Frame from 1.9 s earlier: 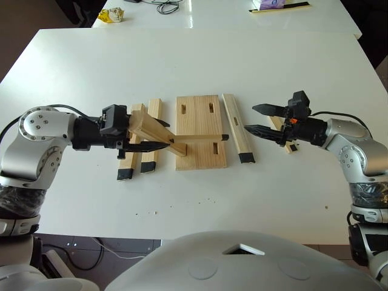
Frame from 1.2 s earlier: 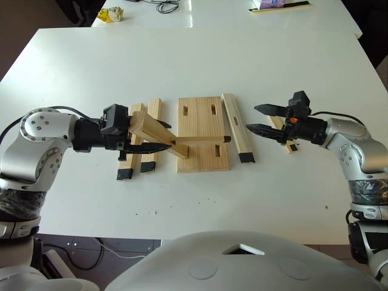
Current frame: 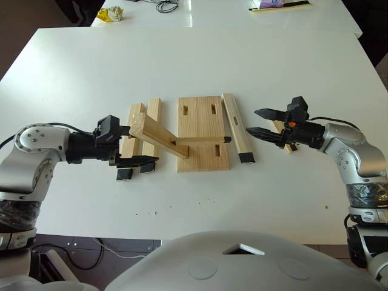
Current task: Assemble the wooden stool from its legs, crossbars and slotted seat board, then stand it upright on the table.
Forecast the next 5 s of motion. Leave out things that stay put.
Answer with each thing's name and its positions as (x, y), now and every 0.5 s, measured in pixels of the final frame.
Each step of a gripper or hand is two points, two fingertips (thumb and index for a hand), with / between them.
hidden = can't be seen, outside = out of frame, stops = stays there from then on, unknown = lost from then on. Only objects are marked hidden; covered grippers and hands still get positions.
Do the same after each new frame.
wooden stool leg: (130, 142) (130, 142) (124, 134) (117, 126) (111, 118) hidden (159, 11) (189, 20) (195, 26) (205, 27) (235, 39)
left gripper: (159, 135)/(159, 158) (113, 132)/(132, 142) (110, 131)/(127, 138) (106, 130)/(123, 133) (102, 129)/(119, 129) outside (157, 3)/(175, 9) (179, 17)/(194, 43) (181, 26)/(196, 53) (184, 28)/(195, 56) (151, 27)/(164, 49)
right gripper: (254, 112)/(246, 129) (278, 92)/(262, 105) (282, 82)/(265, 93) (287, 71)/(268, 81) (292, 61)/(270, 70) (273, 0)/(244, 0) (249, 0)/(227, 0) (251, 0)/(227, 0) (249, 0)/(225, 0) (251, 0)/(230, 0) (254, 16)/(242, 24)

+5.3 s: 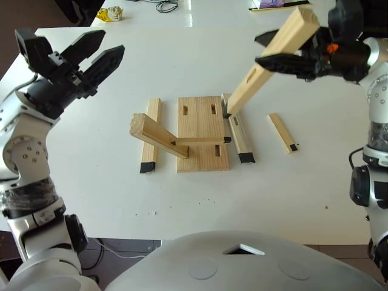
slotted wooden seat board: (202, 133) (202, 133) (202, 133) (200, 134) (197, 135) (196, 136) (195, 136) (194, 136) (190, 135) (186, 133) (183, 131)
wooden stool leg: (158, 135) (158, 135) (158, 135) (154, 135) (147, 134) (143, 133) (139, 131) (138, 131) (133, 131) (128, 131) (125, 128)
thin wooden crossbar: (201, 141) (201, 141) (201, 141) (198, 142) (192, 143) (188, 144) (184, 144) (182, 144) (179, 143) (174, 141) (171, 138)
wooden stool leg: (272, 62) (270, 113) (263, 114) (254, 121) (248, 127) (244, 130) (239, 140) (237, 137) (231, 135) (224, 131) (221, 127)
left gripper: (105, 31)/(124, 45) (94, 46)/(119, 52) (95, 17)/(127, 28) (93, 11)/(125, 21) (48, 6)/(74, 9) (17, 0)/(40, 0) (25, 19)/(44, 11) (41, 37)/(58, 28) (63, 44)/(79, 37) (74, 48)/(90, 40) (66, 52)/(82, 42)
right gripper: (254, 39)/(255, 59) (251, 98)/(253, 119) (244, 100)/(245, 121) (236, 105)/(237, 127) (231, 111)/(231, 132) (230, 113)/(228, 134) (222, 124)/(221, 147) (222, 121)/(219, 142) (216, 120)/(214, 140) (208, 118)/(206, 139) (204, 116)/(202, 136)

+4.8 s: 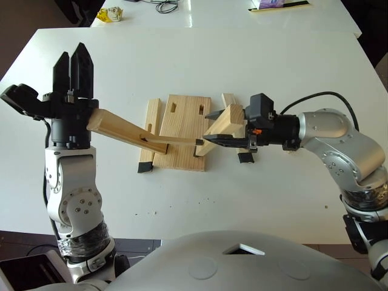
slotted wooden seat board: (184, 132) (181, 128) (179, 124) (184, 116) (184, 117) (179, 117) (174, 115) (170, 115) stops
wooden stool leg: (125, 131) (124, 123) (123, 116) (135, 98) (130, 105) (124, 107) (117, 108) (113, 111) (112, 112) (112, 111) (114, 110)
thin wooden crossbar: (172, 141) (170, 135) (168, 129) (176, 118) (171, 119) (166, 117) (159, 113) (156, 113) stops
wooden stool leg: (222, 129) (219, 126) (216, 122) (222, 118) (216, 112) (209, 108) (201, 103) (194, 101) stops
wooden stool leg: (150, 136) (148, 135) (145, 134) (145, 134) (145, 134) (143, 134) (140, 134) (138, 134) stops
left gripper: (66, 52)/(82, 42) outside outside (141, 113)/(151, 121) (167, 124)/(177, 128) (171, 122)/(182, 124) (170, 116)/(182, 117) (168, 118)/(180, 119) (164, 113)/(177, 116) (134, 76)/(150, 82) (117, 84)/(129, 85)
right gripper: (204, 117)/(202, 137) (203, 114)/(200, 133) (202, 110)/(198, 130) (213, 107)/(207, 124) (203, 101)/(200, 119) (195, 97)/(193, 116) (188, 94)/(187, 112) (180, 93)/(179, 111) (176, 95)/(176, 112) stops

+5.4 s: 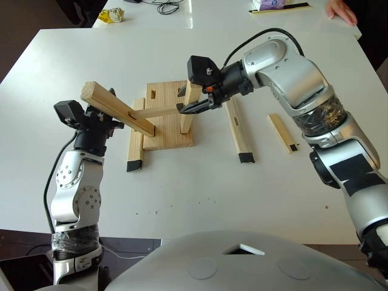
slotted wooden seat board: (168, 115) (193, 122) (187, 121) (186, 122) (184, 123) (181, 125) (181, 126) (186, 124) (191, 123) (196, 122) (195, 125)
wooden stool leg: (116, 109) (146, 118) (137, 113) (135, 114) (132, 116) (127, 121) (124, 123) (133, 121) (142, 119) (150, 118) (152, 122)
thin wooden crossbar: (156, 112) (186, 120) (177, 119) (175, 120) (173, 122) (169, 126) (168, 126) (176, 124) (183, 122) (190, 121) (191, 125)
wooden stool leg: (192, 102) (223, 110) (214, 114) (212, 114) (210, 115) (207, 118) (205, 117) (212, 115) (219, 112) (225, 111) (227, 113)
left gripper: (103, 91)/(113, 88) (135, 99)/(142, 97) (81, 64)/(92, 60) (131, 82)/(139, 79) (173, 98)/(178, 97) (176, 105)/(181, 104) (162, 92)/(168, 90) (153, 100)/(159, 98) (143, 108)/(150, 107) (135, 113)/(142, 113) (134, 110)/(140, 110)
right gripper: (178, 95)/(178, 112) (208, 103)/(209, 121) (201, 107)/(200, 124) (199, 107)/(198, 124) (196, 108)/(196, 125) (193, 110)/(193, 127) (191, 110)/(191, 127) (198, 107)/(199, 125) (205, 105)/(206, 122) (211, 104)/(213, 121) (214, 107)/(214, 124)

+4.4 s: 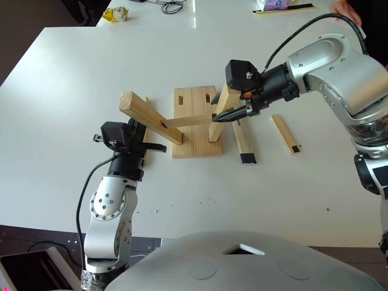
slotted wooden seat board: (196, 122) (195, 124) (190, 126) (184, 127) (192, 125) (187, 124) (189, 123) stops
wooden stool leg: (150, 118) (151, 121) (146, 122) (136, 124) (149, 119) (145, 122) (150, 121) stops
thin wooden crossbar: (190, 121) (191, 124) (185, 127) (177, 129) (187, 125) (184, 124) (189, 123) (189, 123) (189, 123) (193, 122) (190, 121)
wooden stool leg: (225, 110) (227, 113) (221, 116) (213, 119) (222, 116) (220, 113) (224, 110) (225, 110) (225, 110) (229, 110) (227, 107)
left gripper: (136, 114)/(142, 113) (134, 111)/(141, 110) (129, 109)/(135, 108) (122, 121)/(129, 120) (140, 114)/(146, 114) (127, 113)/(136, 113) (58, 81)/(69, 82) (142, 35)/(153, 38) outside (136, 35)/(148, 38) (44, 0)/(56, 0)
right gripper: (211, 103)/(212, 120) (213, 106)/(214, 123) (209, 110)/(210, 127) (200, 112)/(201, 129) (211, 109)/(211, 126) (207, 95)/(201, 121) (229, 64)/(219, 90) (226, 0)/(207, 14) outside (199, 35)/(182, 58) (279, 0)/(255, 0)
human hand: (336, 19)/(357, 26) (333, 19)/(354, 26) (327, 18)/(348, 24) (330, 18)/(351, 25) (330, 19)/(351, 25) (329, 18)/(350, 24) (334, 18)/(355, 25) (333, 16)/(353, 24) outside (335, 19)/(356, 27) outside

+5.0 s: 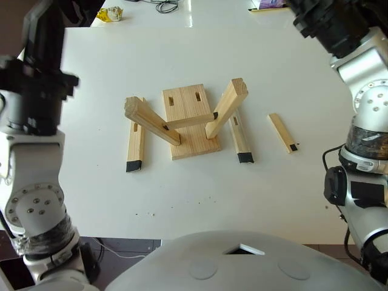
slotted wooden seat board: (190, 122) (193, 124) (196, 129) (196, 140) (194, 136) (194, 135) (192, 133) (190, 131) (190, 131) (190, 131) (196, 134)
wooden stool leg: (152, 121) (150, 116) (147, 111) (142, 105) (137, 91) (141, 87) (161, 73) (173, 64) (172, 64) (172, 64) (212, 65)
thin wooden crossbar: (190, 121) (189, 125) (183, 129) (161, 128) (150, 117) (151, 114) (156, 99) (159, 90) (158, 90) (158, 90) (185, 79)
wooden stool leg: (227, 107) (224, 118) (214, 132) (174, 153) (150, 141) (148, 136) (139, 114) (133, 100) (132, 100) (131, 100) (154, 75)
wooden stool leg: (238, 129) (239, 129) (243, 132) (253, 139) stops
thin wooden crossbar: (283, 133) (283, 133) (283, 133) hidden (290, 139) stops
left gripper: (44, 0)/(56, 0) (128, 76)/(135, 78) (190, 137)/(194, 140) (170, 136)/(173, 139) (161, 127)/(164, 131) (158, 135)/(161, 138) (161, 113)/(164, 117) (165, 110)/(168, 113) (170, 135)/(172, 138) (175, 159)/(176, 162) (172, 137)/(174, 140)
right gripper: (279, 0)/(255, 0) (243, 59)/(229, 73) (210, 111)/(206, 135) (202, 121)/(199, 142) (238, 91)/(230, 108) (232, 105)/(229, 124) (230, 120)/(228, 139) (229, 124)/(227, 143) (229, 112)/(226, 131) (229, 100)/(224, 118) (226, 124)/(226, 142)

